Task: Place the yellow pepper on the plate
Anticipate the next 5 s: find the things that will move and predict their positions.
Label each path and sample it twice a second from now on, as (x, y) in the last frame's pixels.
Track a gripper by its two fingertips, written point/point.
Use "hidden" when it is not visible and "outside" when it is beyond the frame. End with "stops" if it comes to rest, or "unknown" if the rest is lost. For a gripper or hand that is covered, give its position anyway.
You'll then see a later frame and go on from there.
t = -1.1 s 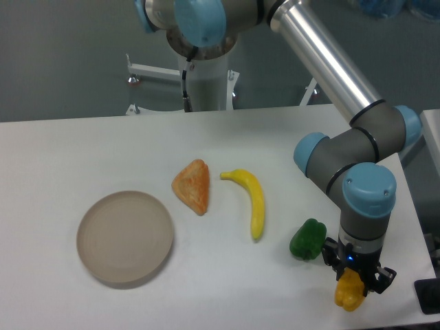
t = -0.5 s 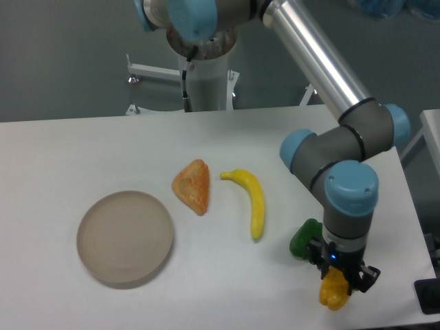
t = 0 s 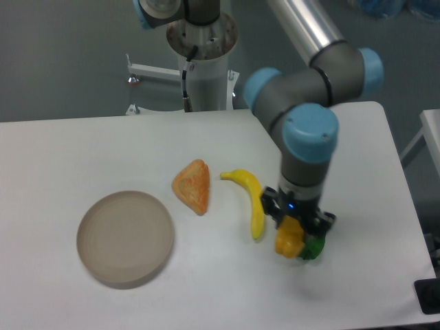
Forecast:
yellow pepper: (290, 237) (224, 218) (166, 221) (130, 229) (122, 232) (125, 232) (126, 231) stops
gripper: (308, 240)/(285, 230) (235, 213)/(212, 209) (178, 215)/(155, 215) (137, 227)/(115, 225) (131, 226)/(110, 224) (136, 227)/(115, 225) (137, 227)/(114, 225) (144, 227)/(106, 223) (214, 218)/(173, 214) (269, 217)/(231, 205) (277, 233)/(240, 216)

